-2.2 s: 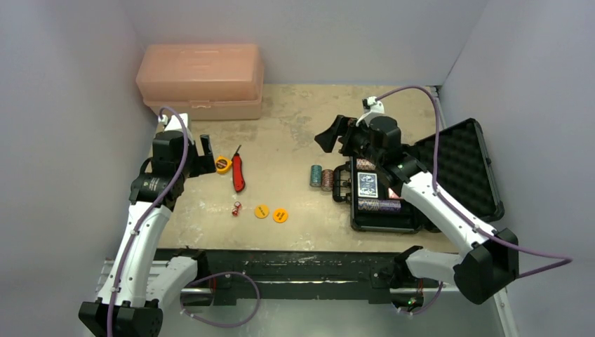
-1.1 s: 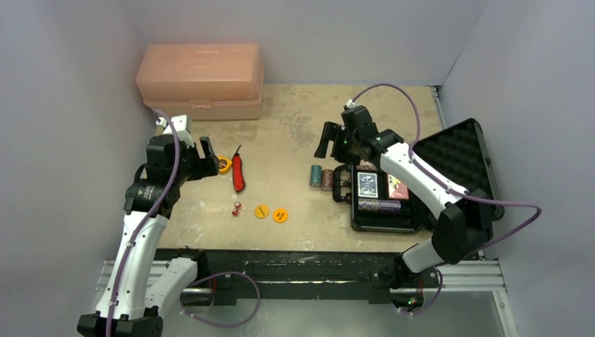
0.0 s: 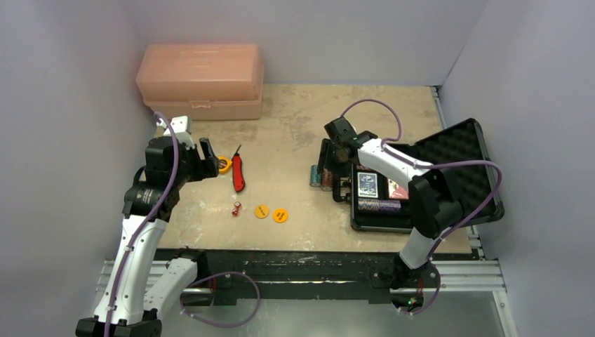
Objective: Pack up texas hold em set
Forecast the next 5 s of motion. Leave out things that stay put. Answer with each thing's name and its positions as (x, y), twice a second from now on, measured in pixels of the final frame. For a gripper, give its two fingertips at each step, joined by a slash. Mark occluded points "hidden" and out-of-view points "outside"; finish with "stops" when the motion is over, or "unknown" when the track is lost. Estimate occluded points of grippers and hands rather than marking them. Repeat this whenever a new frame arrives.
red-brown poker chip stack: (327, 180) (327, 180) (326, 180) (326, 180) (326, 180) (324, 181) (323, 181) (320, 175) (324, 162) (333, 148) (343, 136)
teal poker chip stack: (316, 175) (315, 175) (313, 175) (314, 175) (311, 175) (303, 174) stops
robot's right gripper: (319, 172)/(333, 176) (322, 176)/(335, 178) (322, 177)/(334, 179) (321, 177)/(333, 179) (318, 177)/(331, 177) (319, 178)/(330, 178) (317, 178)/(328, 178) (314, 173)/(325, 173) (313, 156)/(323, 157) (319, 141)/(330, 142) (341, 127)/(351, 133)

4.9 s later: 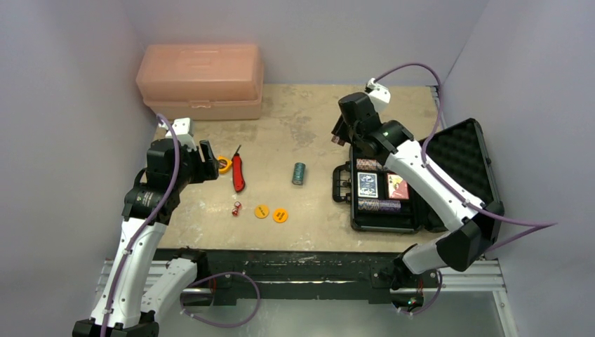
red-brown poker chip stack: (341, 136) (352, 140) (363, 144) (368, 146) (368, 145) (368, 147) (367, 150) stops
robot's right gripper: (339, 126)/(349, 131) (360, 133)/(367, 142) (371, 141)/(374, 151) (376, 141)/(378, 151) (373, 142)/(375, 152) (372, 144)/(373, 153) (369, 146)/(371, 156) (368, 146)/(370, 157) (364, 142)/(366, 156) (373, 137)/(375, 149) (381, 149)/(382, 150)

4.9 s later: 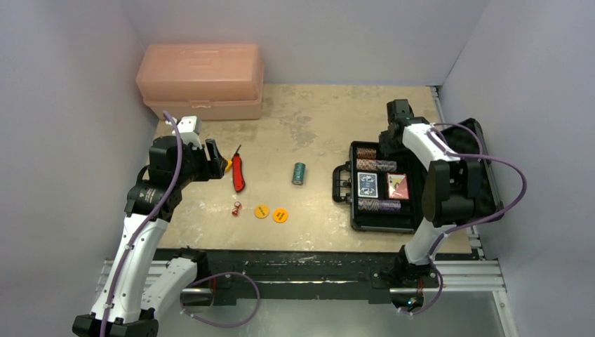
teal poker chip stack: (298, 173) (298, 173) (298, 173) (298, 173) (298, 173) (298, 173) (298, 173) (298, 173) hidden hidden (312, 165)
robot's left gripper: (209, 162)/(226, 162) (209, 162)/(226, 162) (210, 163)/(227, 162) (225, 166)/(241, 167) (251, 174)/(275, 180) (275, 169)/(298, 175) (286, 172)/(306, 178) (290, 176)/(306, 181) (295, 179)/(303, 181) (297, 180)/(306, 183) (306, 173)/(315, 176)
robot's right gripper: (382, 147)/(382, 149) (379, 152)/(379, 153) (376, 144)/(381, 158) (374, 126)/(388, 147) (360, 124)/(376, 140) (356, 132)/(373, 145) (355, 141)/(372, 153) (351, 143)/(368, 153) (351, 144)/(368, 153) (350, 145)/(367, 155) (346, 146)/(362, 157)

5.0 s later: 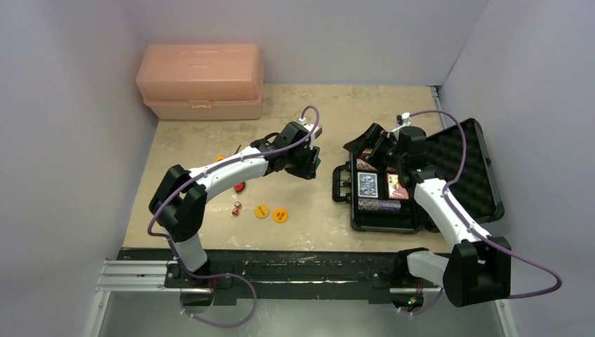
teal poker chip stack: (312, 165) (316, 165) (318, 163) (319, 163) (319, 162) hidden hidden (327, 165) (330, 157) (348, 154) (368, 150)
robot's left gripper: (307, 172)/(315, 175) (310, 170)/(318, 173) (312, 168)/(320, 172) (316, 166)/(323, 169) (317, 166)/(324, 169) (318, 165)/(325, 168) (317, 166)/(326, 170) (303, 158)/(320, 168) (271, 152)/(296, 165) (246, 142)/(275, 154) (228, 137)/(259, 148)
robot's right gripper: (345, 146)/(360, 157) (329, 148)/(342, 159) (322, 147)/(333, 159) (320, 150)/(328, 160) (318, 152)/(324, 160) (317, 152)/(323, 159) (317, 153)/(323, 160) (322, 156)/(328, 162) (326, 148)/(333, 155) (345, 145)/(352, 153) (372, 140)/(377, 150)

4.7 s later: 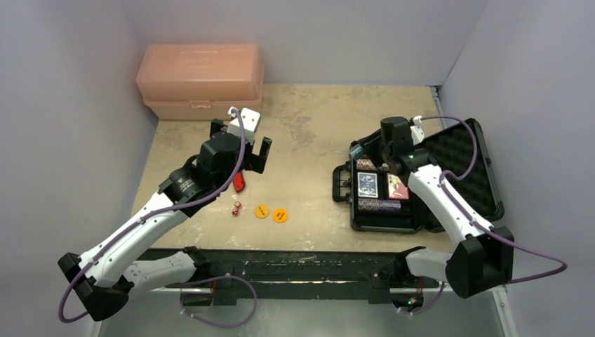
teal poker chip stack: (361, 150) (374, 149) (386, 149) (386, 149) (387, 150) (386, 150) stops
robot's right gripper: (361, 141)/(367, 151) (381, 141)/(384, 152) (391, 142)/(393, 153) (395, 144)/(396, 155) (392, 144)/(392, 154) (389, 145)/(389, 156) (387, 145)/(388, 155) (385, 142)/(386, 156) (382, 140)/(383, 158) (381, 131)/(383, 151) (393, 110)/(395, 131)

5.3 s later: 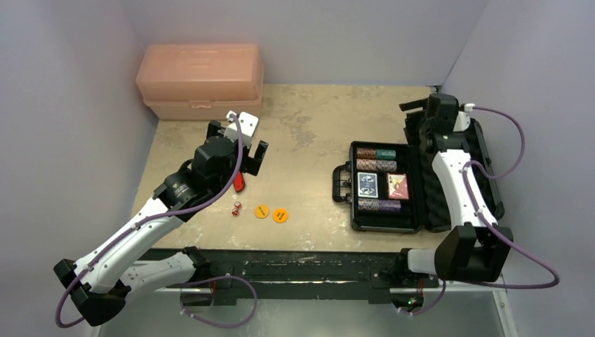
robot's left gripper: (230, 137)/(259, 149) (232, 140)/(260, 151) (233, 156)/(260, 164) (221, 185)/(245, 186) (228, 192)/(245, 190) (232, 199)/(243, 196) (233, 205)/(241, 202) (237, 205)/(243, 202) stops
robot's right gripper: (402, 106)/(405, 127) (410, 106)/(417, 132) (409, 121)/(418, 146) (402, 131)/(413, 155) (397, 134)/(408, 157) (392, 137)/(405, 158) stops

